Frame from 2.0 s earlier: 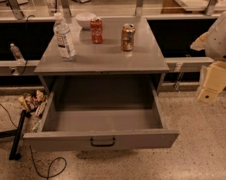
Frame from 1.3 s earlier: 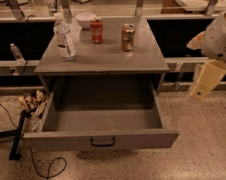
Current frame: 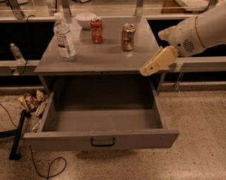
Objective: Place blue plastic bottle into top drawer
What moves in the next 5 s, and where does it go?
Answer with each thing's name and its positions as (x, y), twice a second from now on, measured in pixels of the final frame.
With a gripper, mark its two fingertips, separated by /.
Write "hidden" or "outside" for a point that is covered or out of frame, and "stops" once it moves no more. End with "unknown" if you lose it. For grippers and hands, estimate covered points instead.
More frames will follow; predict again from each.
clear plastic bottle with white cap and label: (65, 38) (65, 38) (65, 38) (65, 38) (65, 38) (65, 38) (65, 38) (64, 37) (62, 36) (70, 30) (86, 31)
robot gripper: (141, 72)/(159, 34) (123, 61)/(144, 30) (101, 50)/(123, 24) (84, 49)/(105, 23) (72, 49)/(92, 24) (65, 44)/(84, 23) (57, 41)/(74, 21) (53, 37)/(66, 21) (53, 31)/(62, 20) (62, 26)/(72, 16) (80, 25)/(90, 17)

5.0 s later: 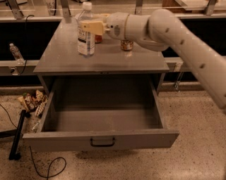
clear plastic bottle with white cap and label: (86, 31) (93, 52) (99, 73) (103, 87) (103, 89) (97, 86) (90, 87) (88, 96) (88, 103) (83, 102) (81, 104)
robot gripper: (80, 25)/(90, 17) (86, 47)/(97, 38) (93, 70)/(104, 59) (97, 86)/(108, 74) (96, 90)/(107, 76) (90, 88)/(99, 73) (85, 91)/(92, 74) (84, 101)/(89, 82) (84, 107)/(88, 88) (79, 105)/(83, 86) (75, 107)/(78, 86)

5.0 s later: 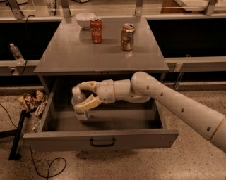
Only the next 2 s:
clear plastic bottle with white cap and label: (81, 104) (81, 99) (83, 98) (85, 98) (88, 99)
robot gripper: (75, 107)/(78, 86) (79, 110)/(84, 78) (90, 102)/(95, 74) (104, 89)/(108, 73) (118, 76)/(122, 71)

